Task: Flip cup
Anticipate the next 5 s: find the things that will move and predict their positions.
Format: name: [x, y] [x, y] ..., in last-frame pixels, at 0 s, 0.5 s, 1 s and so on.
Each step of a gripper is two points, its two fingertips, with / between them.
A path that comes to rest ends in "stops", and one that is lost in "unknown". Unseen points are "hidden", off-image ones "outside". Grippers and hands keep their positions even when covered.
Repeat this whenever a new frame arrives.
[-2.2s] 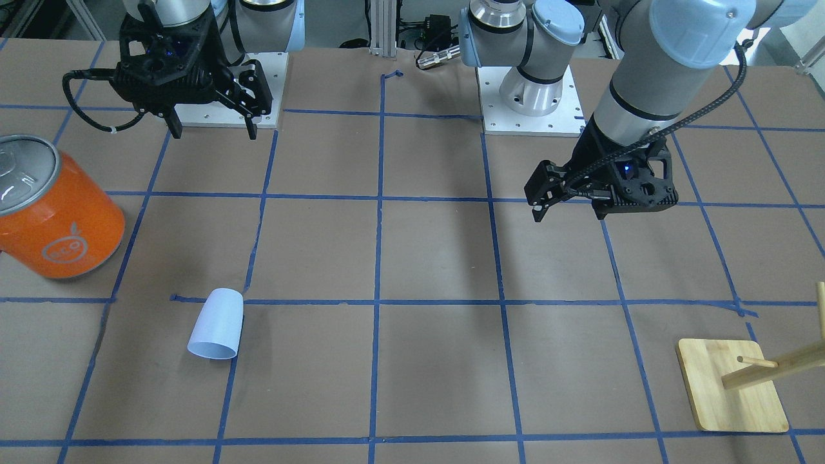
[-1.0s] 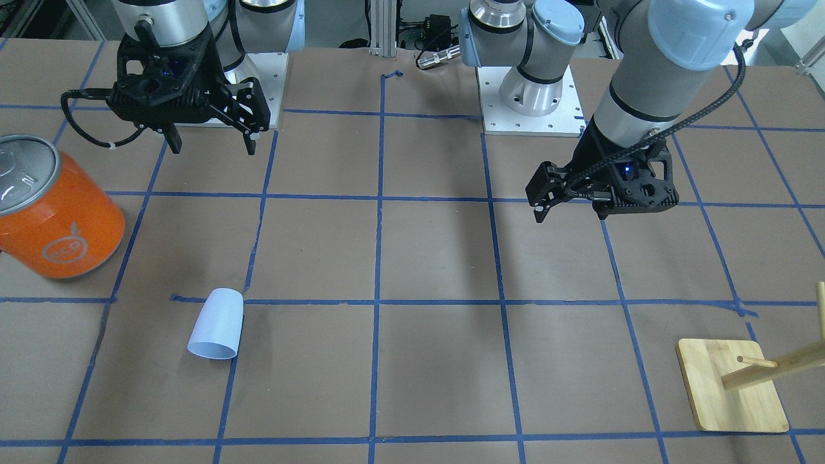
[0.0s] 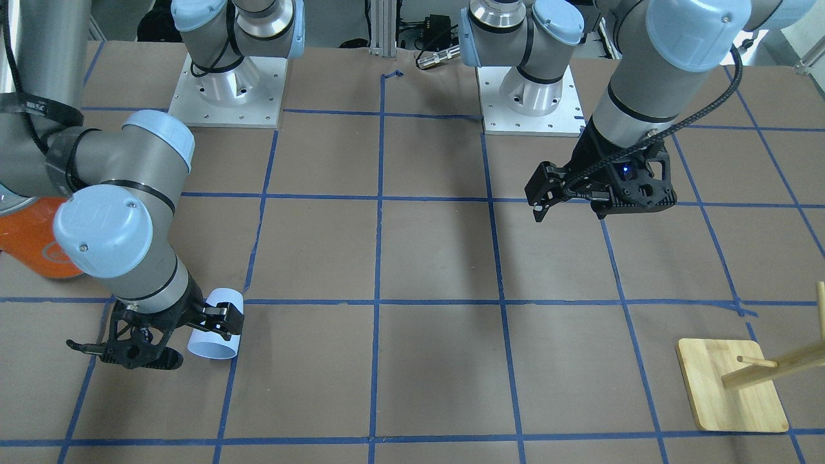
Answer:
light blue cup: [217, 324] [218, 324] [219, 324] [220, 324] [222, 322] [265, 319] [313, 316] [343, 312] [368, 303] [383, 303] [392, 304]
robot's left gripper: [596, 215]/[540, 218] [596, 215]/[540, 219] [595, 215]/[540, 219] [597, 216]/[541, 219] [605, 218]/[548, 223] [610, 220]/[553, 225] [622, 222]/[565, 228] stops
robot's right gripper: [227, 333]/[171, 326] [234, 341]/[182, 334] [238, 341]/[187, 338] [241, 345]/[189, 344] [242, 343]/[198, 343] [251, 340]/[204, 344] [333, 316]/[288, 330] [376, 304]/[337, 327] [398, 289]/[380, 325] [405, 288]/[401, 326] [420, 285]/[419, 322]

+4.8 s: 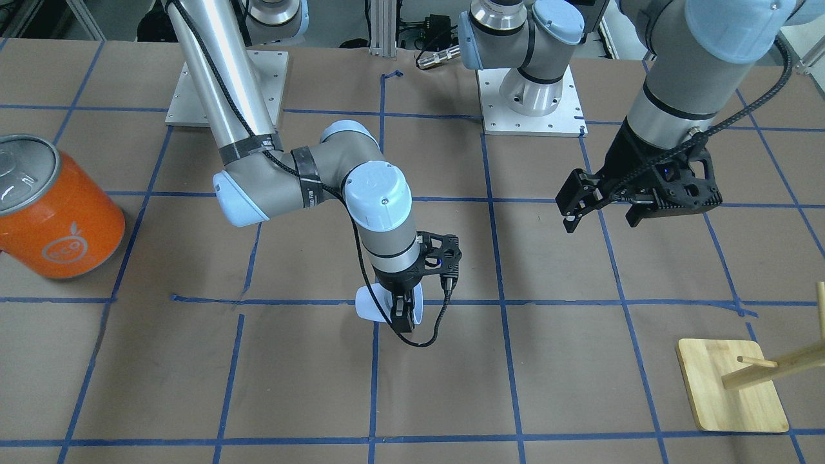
light blue cup: [389, 304] [397, 304] [404, 304] [406, 306] [406, 307] [406, 307] [406, 307] [406, 307] [405, 307] [404, 307] [421, 314]
robot's left gripper: [627, 222]/[570, 229] [626, 222]/[570, 229] [625, 224]/[569, 230] [625, 226]/[569, 233] [611, 232]/[558, 237] [558, 255]/[510, 255] [487, 299]/[445, 295] [448, 304]/[408, 300] [429, 301]/[397, 297] [410, 299]/[400, 299] [429, 317]/[421, 318]
robot's right gripper: [412, 286]/[410, 324] [422, 285]/[422, 322] [422, 283]/[422, 321] [411, 267]/[405, 312] [347, 231]/[310, 273] [267, 185]/[210, 217] [239, 187]/[170, 203] [230, 183]/[159, 188] [231, 178]/[161, 182] stops

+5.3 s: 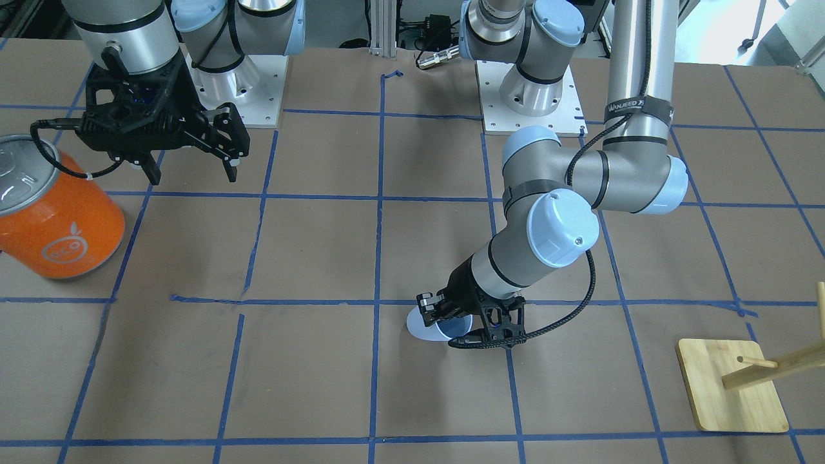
light blue cup: [440, 322] [509, 350] [546, 361] [563, 360] [579, 360] stops
robot's left gripper: [442, 320]/[440, 321] [484, 339]/[482, 339] [542, 366]/[539, 366] [566, 365]/[563, 365] [571, 362]/[568, 362] [594, 349]/[553, 349] [612, 303]/[555, 306] [625, 254]/[564, 260] [631, 244]/[569, 250] [612, 230]/[551, 233] [604, 200]/[545, 202]

